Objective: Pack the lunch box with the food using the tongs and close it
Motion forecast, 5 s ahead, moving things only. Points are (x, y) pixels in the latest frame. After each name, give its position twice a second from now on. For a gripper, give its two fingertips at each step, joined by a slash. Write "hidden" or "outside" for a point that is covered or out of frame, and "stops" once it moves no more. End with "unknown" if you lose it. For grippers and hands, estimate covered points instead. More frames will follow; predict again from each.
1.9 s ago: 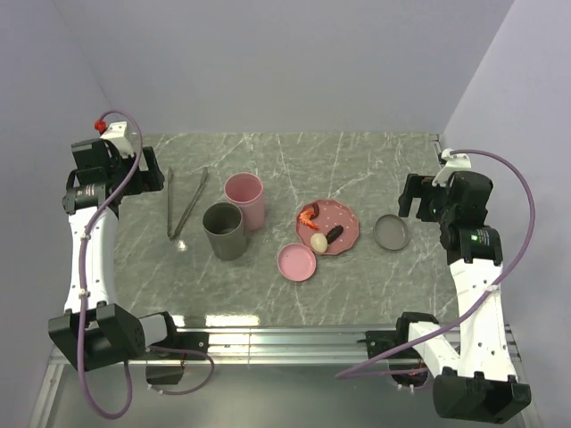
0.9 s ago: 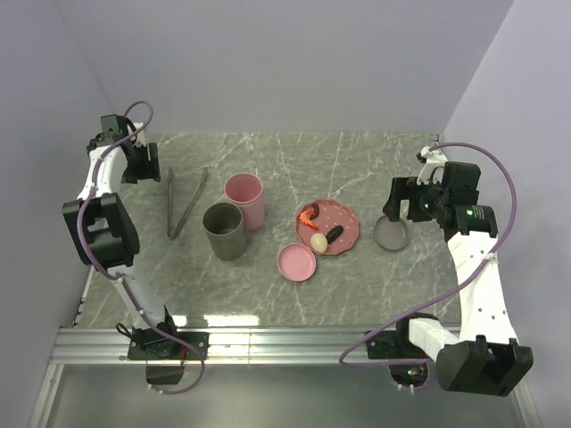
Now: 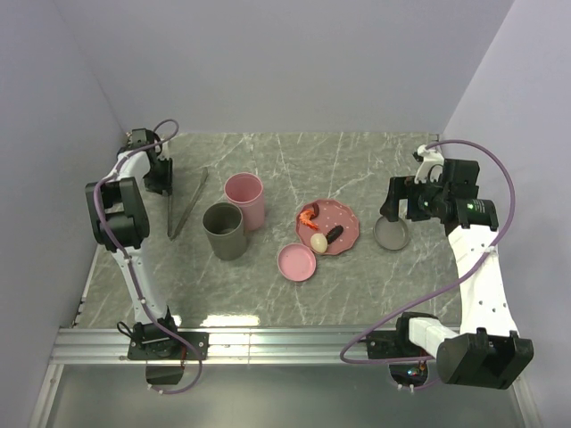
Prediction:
metal tongs: (182, 202) (178, 202) (163, 170) (176, 135) (205, 124) (233, 114) (241, 114) (250, 119) (257, 122) (260, 123) (263, 125)
robot's left gripper: (163, 193)/(172, 193) (167, 194)/(167, 194) (149, 159)/(150, 159) (173, 108)/(174, 108) (233, 105)/(233, 105) (246, 106)/(246, 105) (254, 109)/(253, 109) (263, 115)/(262, 114) (266, 118)/(266, 118) (268, 118)/(268, 118) (271, 120)/(271, 120)
robot's right gripper: (382, 210)/(410, 207) (382, 207)/(411, 204) (383, 183)/(412, 182) (371, 162)/(395, 156) (323, 161)/(329, 151) (270, 173)/(268, 163) (259, 179)/(256, 166) (253, 161)/(252, 155) (249, 153)/(251, 150) (253, 149)/(254, 148) (254, 147)/(255, 146)

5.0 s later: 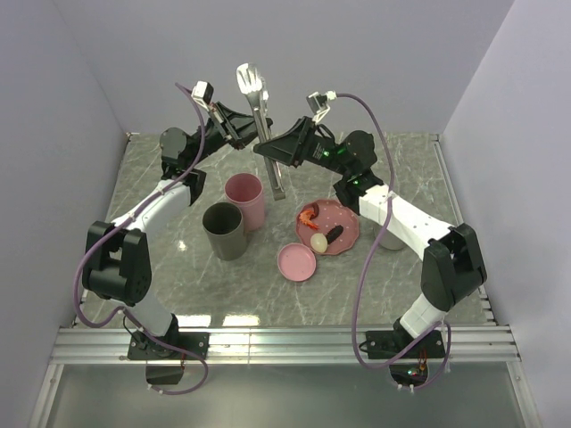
metal tongs: (263, 125) (264, 127) (265, 129) (268, 130) (275, 129) (291, 127) (341, 142) (357, 188) (359, 228) (357, 237) (352, 240)
robot's left gripper: (271, 120)/(271, 120) (271, 123)/(271, 122) (272, 124)/(272, 124) (272, 126)/(272, 126) (271, 133)/(271, 126) (266, 141)/(266, 132) (233, 128)/(244, 125) (214, 142)/(230, 145) (209, 154)/(227, 162) (209, 158)/(227, 167) (209, 158)/(227, 167)
robot's right gripper: (254, 146)/(255, 146) (256, 144)/(256, 146) (257, 144)/(258, 146) (258, 145)/(260, 147) (265, 142)/(266, 144) (282, 134)/(283, 135) (335, 150)/(343, 148) (354, 200)/(363, 195) (359, 241)/(367, 236) (352, 251)/(362, 244) (348, 255)/(358, 249)

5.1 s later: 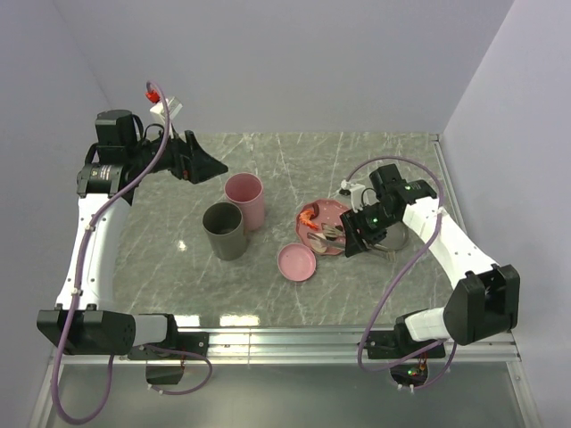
metal tongs: (351, 242) (347, 245) (346, 245) (343, 234) (329, 197) (296, 181) (280, 186) (292, 188) (336, 202) (360, 229) (360, 238)
cream egg: (319, 242) (319, 242) (318, 239) (313, 224) (292, 179) (257, 166) (242, 177) (243, 197) hidden hidden hidden
robot's left gripper: (209, 158)/(227, 167) (209, 159)/(227, 167) (210, 159)/(227, 167) (210, 157)/(227, 165) (212, 157)/(229, 163) (202, 155)/(218, 155) (200, 160)/(212, 156) stops
robot's right gripper: (346, 255)/(357, 248) (346, 258)/(357, 252) (345, 258)/(354, 253) (344, 252)/(352, 247) (329, 205)/(337, 199) (293, 195)/(300, 189) (277, 200)/(285, 193) (280, 202)/(290, 194) (346, 219)/(359, 216) (354, 240)/(369, 238) (354, 246)/(369, 248)

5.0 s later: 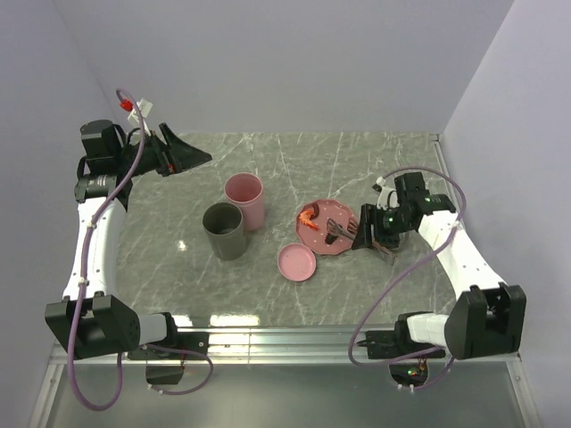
metal tongs: (360, 239) (355, 240) (349, 239) (352, 237) (349, 213) (302, 204) (275, 209) (264, 213) (295, 203) (345, 223) (352, 237)
dark sea cucumber: (334, 234) (334, 234) (333, 232) (333, 230) (317, 197) (258, 189) (233, 199) (221, 209) hidden hidden hidden
robot's left gripper: (197, 159)/(210, 155) (196, 159)/(208, 155) (195, 161)/(208, 157) (195, 161)/(208, 157) (195, 163)/(208, 158) (187, 155)/(199, 147) (183, 151)/(193, 142) stops
robot's right gripper: (353, 247)/(368, 249) (349, 250)/(362, 252) (344, 250)/(356, 249) (348, 249)/(357, 248) (344, 224)/(351, 221) (298, 214)/(302, 209) (266, 230)/(270, 224) (258, 227)/(265, 218) (300, 211)/(309, 203) (347, 243)/(355, 237) (349, 247)/(356, 241)

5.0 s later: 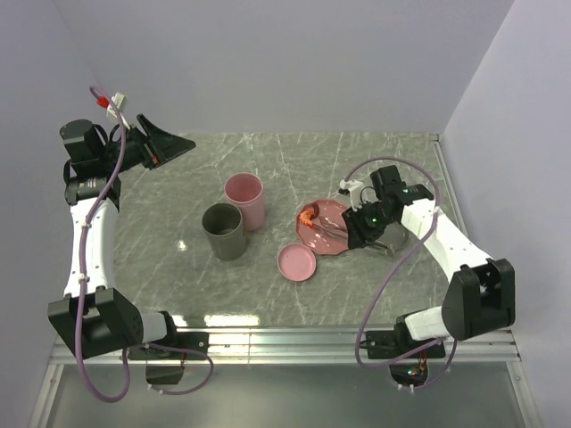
metal tongs: (352, 237) (345, 234) (344, 231) (344, 229) (343, 228) (342, 229) (343, 229) (347, 230) (337, 231) (303, 228) (279, 223)
orange shrimp: (307, 218) (307, 218) (306, 215) (306, 212) (305, 212) (304, 211) (302, 210) (301, 209) (286, 211) (246, 214) (220, 212)
robot's right gripper: (349, 247)/(357, 241) (344, 248)/(351, 243) (340, 244)/(348, 240) (341, 240)/(349, 235) (340, 239)/(349, 234) (337, 240)/(345, 236) (338, 238)/(342, 236) (345, 238)/(349, 236) (344, 236)/(347, 234) (297, 236)/(300, 232) (281, 235)/(283, 232)

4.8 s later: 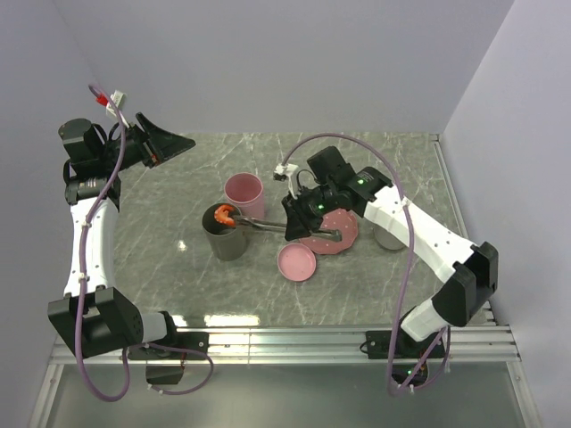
metal tongs: (284, 226) (284, 219) (315, 211) (341, 206) (348, 211) (351, 213) (351, 215) (351, 219) (351, 213) (344, 210) (346, 217)
orange shrimp: (225, 215) (219, 213) (223, 224) (227, 232) stops
robot's right gripper: (285, 238)/(288, 234) (277, 234)/(280, 228) (286, 224)/(292, 217) (343, 220)/(350, 212) (352, 225)/(359, 217) (351, 226)/(358, 219) (351, 225)/(357, 218) (353, 232)/(356, 229) (354, 229)/(356, 226) (326, 221)/(328, 217) (347, 234)/(353, 229)

